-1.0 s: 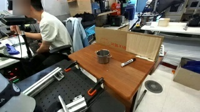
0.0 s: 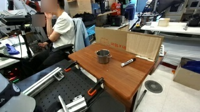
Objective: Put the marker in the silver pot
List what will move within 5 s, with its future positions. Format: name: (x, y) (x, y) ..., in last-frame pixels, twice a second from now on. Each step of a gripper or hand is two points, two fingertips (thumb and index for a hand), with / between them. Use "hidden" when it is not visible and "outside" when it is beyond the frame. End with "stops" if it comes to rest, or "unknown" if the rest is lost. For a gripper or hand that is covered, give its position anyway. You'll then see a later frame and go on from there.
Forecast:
black and white marker: (128, 62) (128, 62) (128, 62) (128, 62) (128, 62) (128, 62) (128, 62) (130, 63) (129, 63) (124, 60) (117, 57)
hand on the right: (47, 13)/(45, 13) (47, 16)/(45, 15) stops
gripper: (122, 15)/(104, 14) (125, 29)/(112, 23) (132, 43)/(122, 37) (137, 56)/(128, 50) (138, 62)/(129, 56) (136, 66)/(126, 59) (134, 66)/(128, 62) (133, 65)/(130, 63) (133, 64)/(130, 63) (126, 62)/(124, 60) (121, 57)/(118, 56)

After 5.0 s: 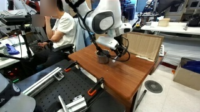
black and white marker: (117, 57) (113, 51) (106, 51) (107, 50) (107, 51) (107, 52) (108, 52) (108, 52) (107, 53) (105, 53) (105, 54)
hand on the right: (47, 17)/(45, 16) (48, 17)/(45, 16) (47, 13)/(44, 12) (47, 13)/(44, 13) (47, 13)/(45, 13) (48, 14)/(47, 12) (47, 14)/(46, 12) (47, 14)/(45, 13) (47, 14)/(44, 13) (47, 14)/(45, 13) (47, 14)/(46, 12)
gripper: (121, 57)/(118, 56) (117, 49)/(114, 48) (110, 48)/(107, 47) (111, 47)/(108, 46) (110, 48)/(107, 47) (111, 49)/(108, 49) (113, 52)/(108, 50) (115, 52)/(106, 49) (114, 51)/(105, 48) (110, 47)/(101, 44) (112, 48)/(102, 44)

